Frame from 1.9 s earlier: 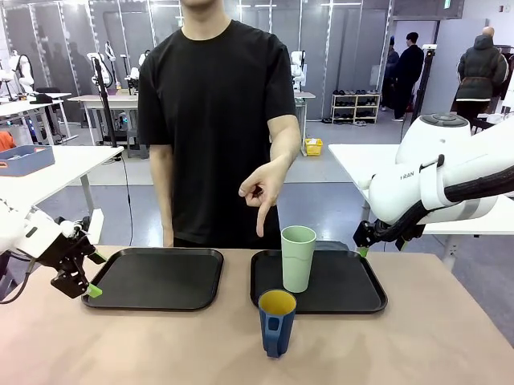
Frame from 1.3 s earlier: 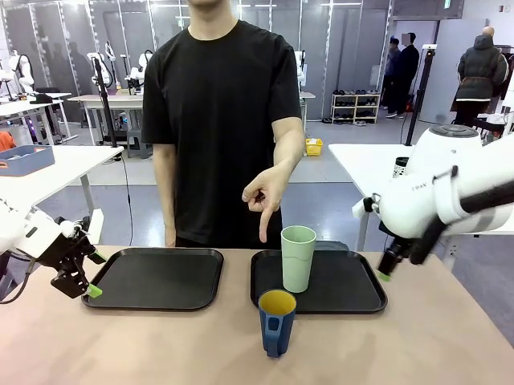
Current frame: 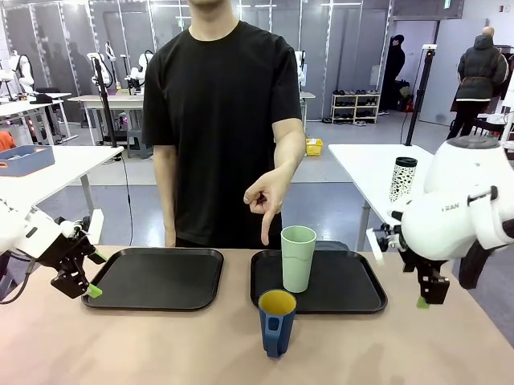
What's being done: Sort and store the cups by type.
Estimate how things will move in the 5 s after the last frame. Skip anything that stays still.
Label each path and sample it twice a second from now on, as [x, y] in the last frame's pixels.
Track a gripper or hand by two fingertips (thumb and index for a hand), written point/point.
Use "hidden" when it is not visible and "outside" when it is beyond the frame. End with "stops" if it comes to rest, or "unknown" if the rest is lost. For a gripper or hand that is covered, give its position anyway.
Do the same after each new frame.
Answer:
robot's right gripper: [409, 271]/[421, 304] [389, 321]/[409, 356] [350, 318]/[364, 355] [342, 309]/[348, 345] [330, 309]/[342, 342] [328, 309]/[340, 342] [318, 310]/[330, 343] [300, 311]/[311, 343] [286, 315]/[296, 348] [280, 315]/[289, 347] [269, 314]/[276, 346]

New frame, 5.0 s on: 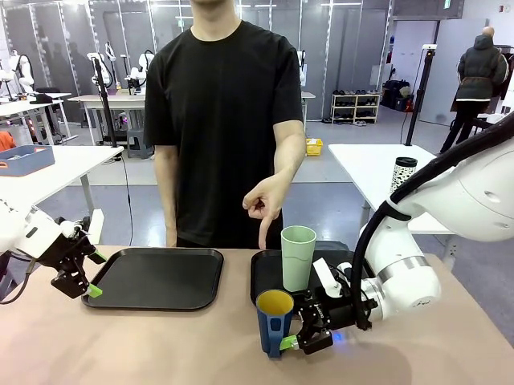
blue mug with yellow interior: [275, 322] [275, 322] [274, 321] [274, 321] [270, 322] [241, 319] [195, 295] [189, 293] [188, 287] [171, 263] [162, 258]
hand on the right: [244, 207]/[263, 249] [244, 207]/[263, 249] [243, 207]/[261, 249] [243, 205]/[260, 247] [249, 207]/[261, 243] [287, 245]/[288, 260] stops
robot's right gripper: [269, 314]/[276, 346] [264, 314]/[271, 345] [261, 309]/[267, 338] [255, 324]/[259, 341] [254, 321]/[259, 343] [222, 321]/[222, 345] [176, 290]/[170, 313] [177, 292]/[171, 314] [180, 287]/[173, 308] [168, 251]/[156, 267] [155, 258]/[141, 273]

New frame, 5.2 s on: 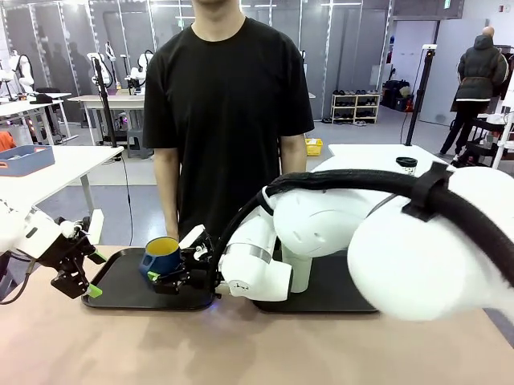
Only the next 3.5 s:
blue mug with yellow interior: [161, 261] [170, 266] [171, 267] [172, 268] [173, 268] [178, 269] [184, 269] [184, 269]
robot's right gripper: [159, 258]/[144, 272] [170, 262]/[154, 275] [173, 262]/[157, 275] [178, 261]/[156, 279] [181, 261]/[159, 278] [192, 262]/[171, 279] [206, 263]/[185, 281] [212, 269]/[191, 287]

